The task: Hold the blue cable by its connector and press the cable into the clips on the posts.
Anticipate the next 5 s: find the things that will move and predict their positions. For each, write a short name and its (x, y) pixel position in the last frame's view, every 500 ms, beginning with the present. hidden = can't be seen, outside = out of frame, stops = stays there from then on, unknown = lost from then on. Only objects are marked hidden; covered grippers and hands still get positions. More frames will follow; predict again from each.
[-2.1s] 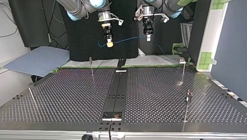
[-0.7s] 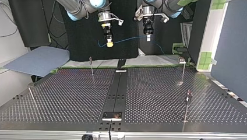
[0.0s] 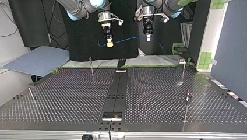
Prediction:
blue cable: (141, 38) (141, 38) (141, 38) (141, 37) (141, 36) (142, 35) (142, 34) (143, 36) (145, 41) (148, 51) (151, 59)
robot's left gripper: (149, 40) (149, 40) (149, 40) (149, 40) (149, 38) (149, 38) (149, 38) (147, 39) (150, 46) (153, 55) (160, 63)
robot's right gripper: (110, 44) (110, 44) (110, 44) (110, 44) (110, 44) (111, 43) (112, 36) (113, 38) (116, 48) (116, 59) (115, 68)

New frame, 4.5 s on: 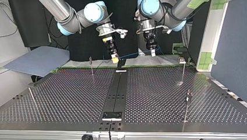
blue cable: (148, 51) (151, 59) (157, 65) (167, 68) (173, 73) (179, 78) (180, 84) (181, 88) (181, 89) (180, 96) (179, 98)
robot's left gripper: (153, 55) (160, 63) (172, 73) (191, 75) (196, 79) (205, 85) (204, 94) (205, 98) (209, 104) (208, 109) (211, 113)
robot's right gripper: (116, 59) (115, 68) (117, 69) (122, 75) (127, 80) (132, 83) (134, 86) (137, 87) (135, 89) (131, 95) (127, 99)

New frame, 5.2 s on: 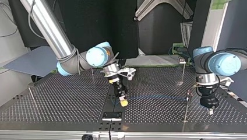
robot's left gripper: (212, 113) (210, 113) (211, 105) (202, 92) (196, 81) (197, 81) (186, 78) (189, 82) (190, 84) (185, 84) (173, 92)
robot's right gripper: (125, 101) (125, 106) (125, 106) stops

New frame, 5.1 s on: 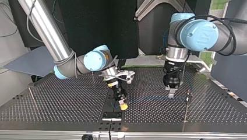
blue cable: (179, 99) (179, 99) (179, 99) (179, 99) (178, 98) (174, 93) (171, 88) (168, 83) (166, 79) (164, 74) (162, 72)
robot's left gripper: (170, 93) (170, 96) (175, 100) (177, 107) (178, 106) (173, 103) (166, 95) (154, 80) (150, 71) (144, 59) (137, 56)
robot's right gripper: (125, 105) (125, 104) (125, 104) (125, 104) (125, 103) (125, 103) (121, 97) (117, 91) (109, 84) (110, 74) (111, 64)

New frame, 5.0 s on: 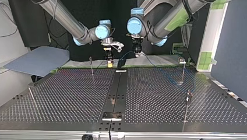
blue cable: (162, 72) (161, 72) (158, 72) (155, 71) (153, 71) (150, 70) (149, 69) (147, 69) (146, 70) (146, 67) (144, 70)
robot's left gripper: (137, 56) (135, 55) (131, 54) (127, 54) (121, 53) (117, 55) (112, 53) (106, 55) (102, 57) (100, 57) (99, 57)
robot's right gripper: (111, 64) (107, 56) (102, 51) (96, 40) (91, 42) (81, 51) (72, 51) (72, 54) (70, 56) (71, 57) (68, 59)

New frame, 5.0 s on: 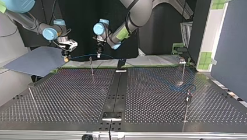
blue cable: (144, 70) (143, 71) (142, 72) (141, 72) (140, 73) (139, 73) (140, 74) (140, 72) (140, 69) (139, 68) (139, 67)
robot's left gripper: (99, 57) (98, 60) (99, 61) (101, 64) (102, 66) (102, 68) (106, 70) (107, 68) (104, 65) (100, 60) (95, 58)
robot's right gripper: (68, 59) (66, 59) (67, 60) (65, 61) (68, 62) (66, 68) (67, 68) (68, 68) stops

